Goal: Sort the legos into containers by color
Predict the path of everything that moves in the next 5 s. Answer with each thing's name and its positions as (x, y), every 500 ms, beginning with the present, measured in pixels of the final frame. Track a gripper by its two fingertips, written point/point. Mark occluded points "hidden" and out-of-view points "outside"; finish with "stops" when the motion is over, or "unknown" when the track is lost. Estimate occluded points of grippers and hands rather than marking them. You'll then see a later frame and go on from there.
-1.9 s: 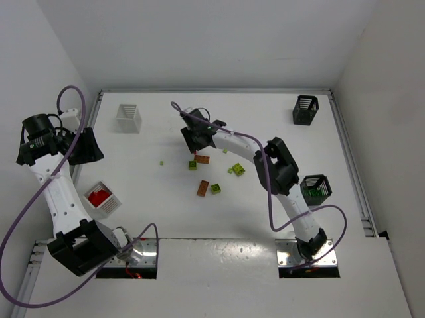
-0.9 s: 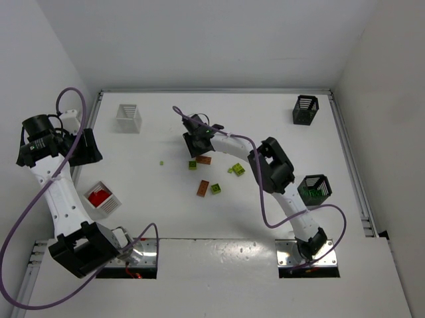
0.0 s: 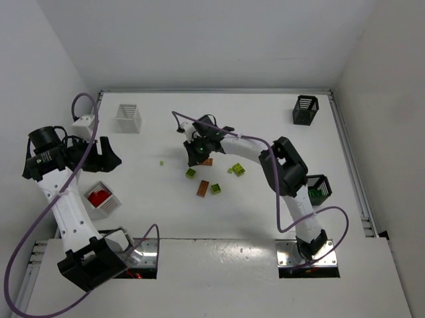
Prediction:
robot's left gripper: (104, 158)/(121, 160) (137, 157)/(145, 167) (150, 164)/(153, 175) (156, 162)/(158, 173) (160, 159)/(162, 172) (166, 160)/(168, 172) (168, 164)/(169, 169) (166, 167)/(166, 168) (148, 158)/(149, 160) (125, 175)/(127, 176) (113, 191)/(115, 192)
robot's right gripper: (190, 164)/(190, 164) (164, 167)/(163, 166) (166, 165)/(165, 164) (167, 165)/(167, 165) (167, 166)/(167, 166) (167, 166)/(166, 166) (168, 167)/(167, 167) (172, 166)/(167, 166) (188, 157)/(192, 155) (205, 159)/(213, 145) (211, 164)/(218, 148)

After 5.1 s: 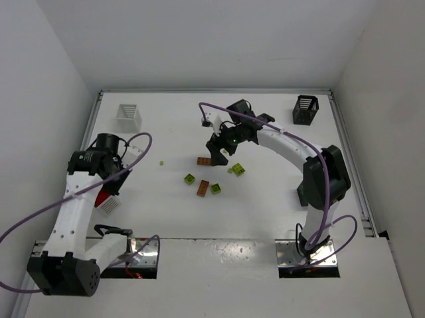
orange-brown lego plate: (205, 161) (205, 161) (205, 161) (205, 161) (205, 161) (205, 161) (204, 161) (199, 158) (177, 147) (173, 147) (156, 129)
robot's left gripper: (113, 192)/(115, 193) (95, 197)/(97, 197) (93, 189)/(100, 191) (94, 184)/(105, 187) (135, 149)/(142, 156) (142, 139)/(150, 147) (142, 141)/(150, 148) (143, 142)/(151, 146) (156, 143)/(164, 145) (165, 147)/(171, 147) (168, 150)/(169, 150)
robot's right gripper: (212, 164)/(219, 148) (214, 166)/(221, 150) (214, 166)/(221, 150) (212, 162)/(219, 146) (209, 163)/(217, 147) (210, 165)/(216, 147) (207, 165)/(210, 152) (206, 163)/(206, 158) (179, 152)/(179, 146) (174, 153)/(175, 147) (174, 149)/(175, 142)

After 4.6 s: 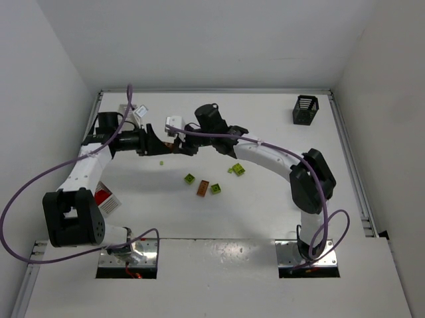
orange-brown lego plate: (171, 147) (150, 122) (129, 97) (121, 97) (128, 104) hidden hidden hidden hidden hidden hidden
robot's left gripper: (166, 151)/(172, 151) (169, 151)/(169, 150) (131, 102)/(133, 102) (117, 104)/(119, 104) (129, 110)/(135, 110) (125, 112)/(136, 112) (152, 131)/(162, 135) (137, 130)/(145, 132) (133, 132)/(140, 134) stops
robot's right gripper: (173, 150)/(174, 144) (175, 149)/(176, 142) (186, 160)/(191, 141) (198, 161)/(206, 145) (203, 157)/(212, 142) (206, 154)/(215, 139) (225, 190)/(225, 171) (201, 195)/(190, 179) (208, 202)/(195, 187) (208, 196)/(197, 182) (208, 189)/(204, 183)

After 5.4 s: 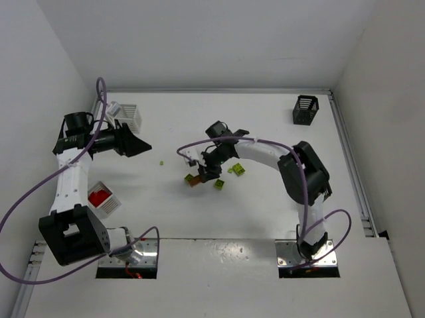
orange-brown lego plate: (196, 180) (181, 154) (174, 154) (161, 141) (143, 122) (126, 105) hidden hidden hidden hidden hidden
robot's left gripper: (145, 142)/(152, 146) (162, 151)/(165, 152) (167, 152)/(171, 153) (165, 148)/(165, 148) (122, 95)/(124, 95) (123, 105)/(125, 105) (114, 105)/(131, 104) (115, 99)/(138, 100) (138, 128)/(154, 132) (131, 125)/(149, 127) (133, 125)/(150, 127)
robot's right gripper: (203, 181)/(200, 174) (187, 157)/(187, 149) (179, 157)/(180, 149) (178, 160)/(180, 142) (194, 154)/(202, 136) (214, 150)/(222, 140) (223, 147)/(233, 137) (208, 171)/(210, 155) (196, 176)/(189, 159) (204, 189)/(194, 174) (199, 183)/(189, 169)

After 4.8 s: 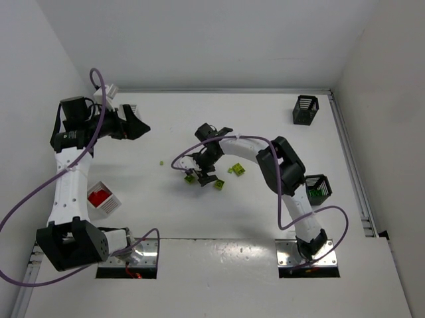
square lime lego brick: (190, 179) (190, 180) (189, 181) (187, 157) (185, 140) hidden hidden hidden hidden hidden hidden
robot's left gripper: (132, 125)/(149, 127) (133, 127)/(150, 129) (136, 132)/(152, 133) (150, 152)/(162, 151) (164, 143)/(172, 141) (159, 126)/(169, 126) (153, 127)/(166, 126) (153, 125)/(166, 124) (159, 123)/(172, 123) (160, 124)/(172, 124) (160, 131)/(172, 131)
robot's right gripper: (202, 186)/(191, 171) (197, 183)/(189, 173) (192, 187)/(186, 179) (194, 172)/(193, 166) (180, 144)/(182, 137) (244, 98)/(251, 95) (296, 88)/(303, 88) (305, 91)/(311, 92) (291, 98)/(304, 98) (234, 169)/(229, 155) (218, 183)/(205, 170)

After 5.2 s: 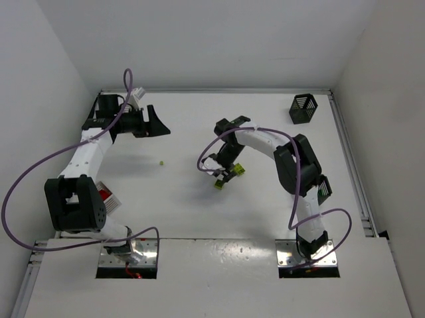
larger lime lego brick: (238, 170) (238, 170) (238, 170) (238, 170) (238, 170) (238, 170) (238, 170) (238, 170) (241, 167) (247, 161) hidden
robot's left gripper: (158, 131)/(170, 131) (158, 132)/(170, 132) (157, 130)/(169, 130) (162, 124)/(175, 125) (163, 124)/(175, 124) (163, 121)/(175, 121) (163, 122)/(175, 122) (162, 127)/(175, 127) (161, 128)/(173, 128) (161, 128)/(173, 128) (160, 126)/(177, 126)
robot's right gripper: (221, 186)/(208, 175) (225, 190)/(212, 182) (222, 168)/(218, 163) (282, 100)/(288, 97) (300, 95)/(306, 95) (286, 100)/(298, 98) (237, 172)/(246, 165) (234, 170)/(245, 163) (238, 170)/(247, 164) (245, 167)/(249, 163) (272, 105)/(278, 102)

